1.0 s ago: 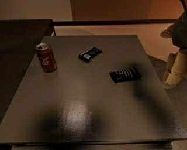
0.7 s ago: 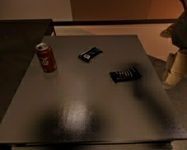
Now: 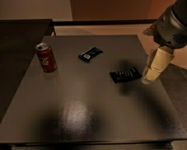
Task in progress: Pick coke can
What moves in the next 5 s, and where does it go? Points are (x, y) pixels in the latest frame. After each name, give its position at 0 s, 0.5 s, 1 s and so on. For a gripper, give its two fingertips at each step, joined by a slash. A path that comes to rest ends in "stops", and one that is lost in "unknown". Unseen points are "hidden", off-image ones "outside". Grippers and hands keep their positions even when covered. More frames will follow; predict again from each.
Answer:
red coke can: (46, 58) (46, 58) (46, 58) (46, 58) (46, 58) (46, 58) (46, 58) (46, 58) (46, 58) (47, 57) (49, 54)
robot gripper: (145, 82)/(144, 33) (121, 76)/(124, 29) (99, 72)/(105, 29) (83, 70)/(91, 31) (68, 70)/(78, 34) (54, 70)/(66, 37) (44, 70)/(54, 40) (40, 69)/(50, 40) (37, 65)/(47, 42) (40, 59)/(45, 48) (43, 55)/(48, 44)

